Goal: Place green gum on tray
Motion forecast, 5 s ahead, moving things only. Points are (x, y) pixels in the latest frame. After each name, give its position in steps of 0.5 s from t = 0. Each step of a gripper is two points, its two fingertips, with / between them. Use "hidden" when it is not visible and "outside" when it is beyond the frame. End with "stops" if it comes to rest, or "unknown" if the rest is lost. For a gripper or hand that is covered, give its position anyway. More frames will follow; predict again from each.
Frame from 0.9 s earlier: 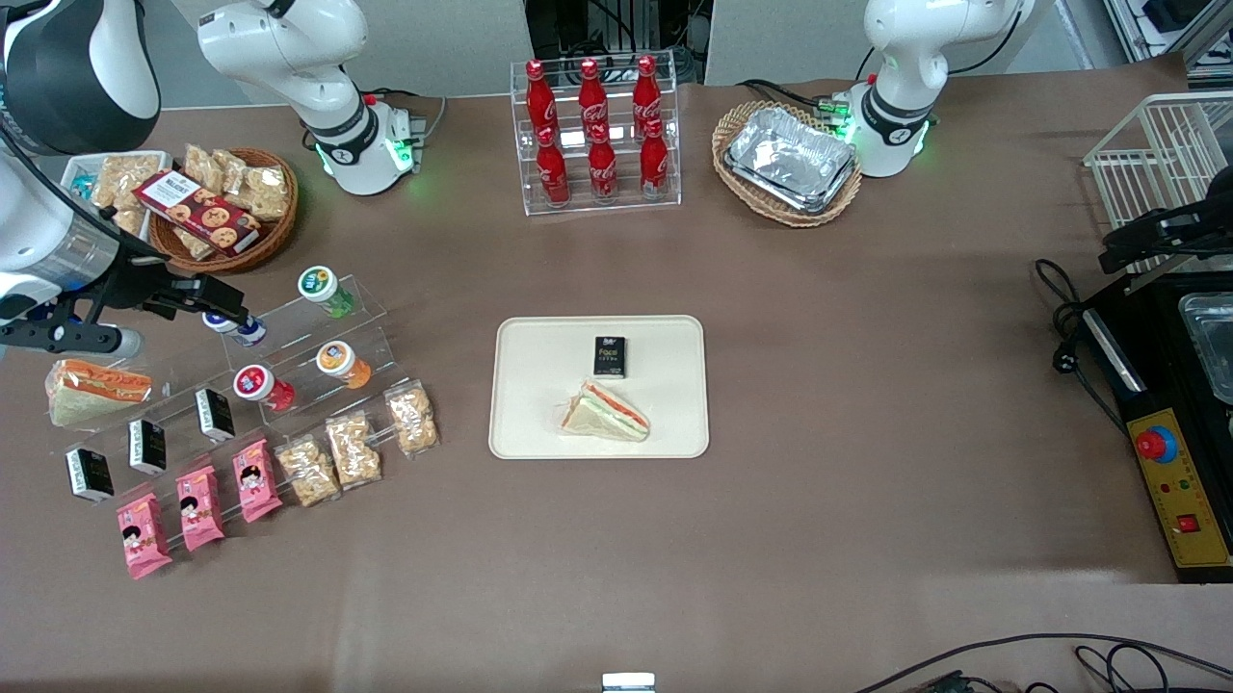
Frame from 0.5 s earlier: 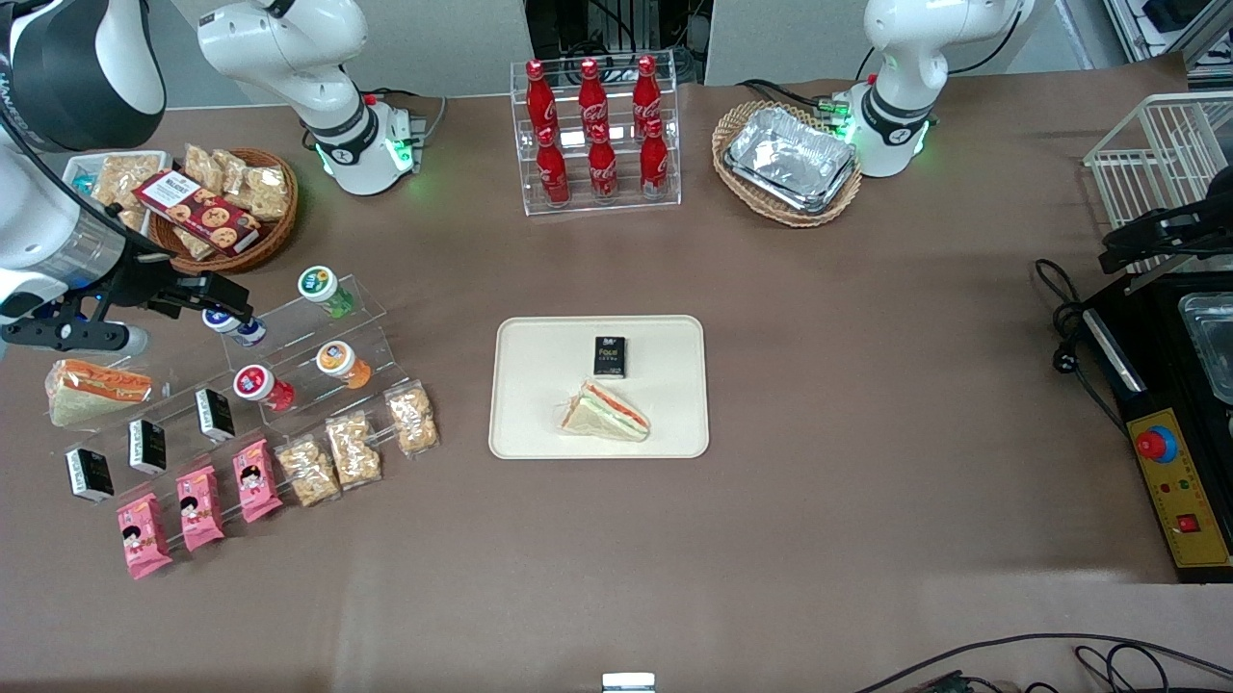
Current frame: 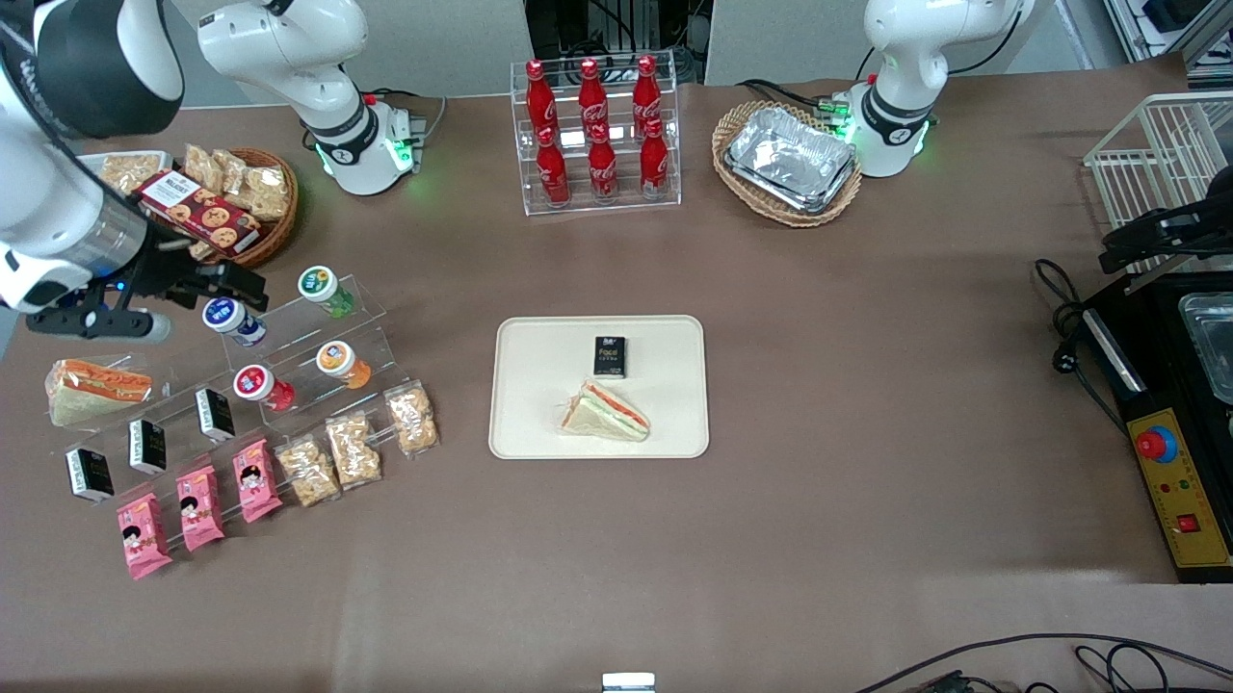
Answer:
green gum container: (326, 291) (326, 291) (326, 291) (326, 291) (326, 291) (326, 291) (326, 291) (326, 291) (309, 276) (348, 256) (421, 278)
gripper: (199, 304)/(264, 306) (217, 246)/(279, 244) (250, 255)/(309, 253) (276, 271)/(331, 270) (289, 283)/(342, 282) (295, 289)/(347, 288) (302, 292)/(351, 292) (309, 295)/(340, 295) (293, 279)/(326, 278) (319, 252)/(353, 254) (422, 264)/(455, 270)

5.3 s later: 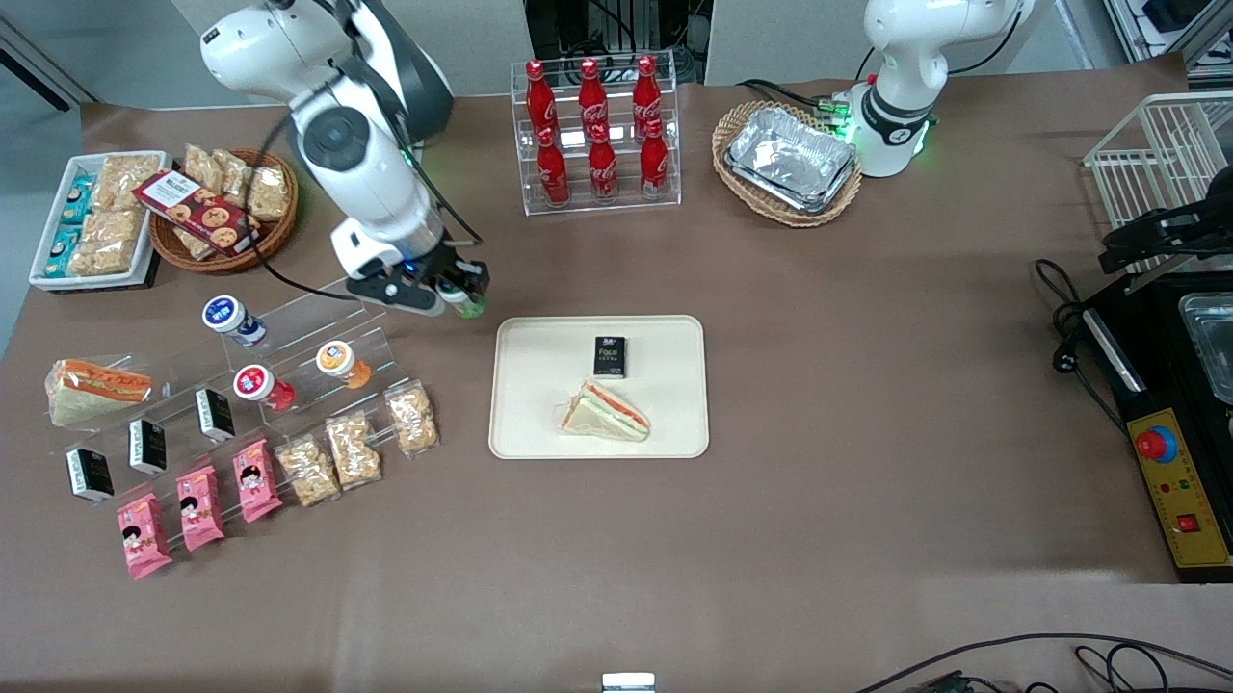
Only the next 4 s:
green gum container: (462, 298) (491, 322) (515, 341) stops
gripper: (447, 291)/(479, 297) (486, 323)/(516, 330) (500, 338)/(528, 345) (504, 344)/(531, 351) (506, 341)/(539, 351) (497, 339)/(542, 353) (393, 313)/(444, 328) (208, 299)/(264, 310) (146, 297)/(204, 304)

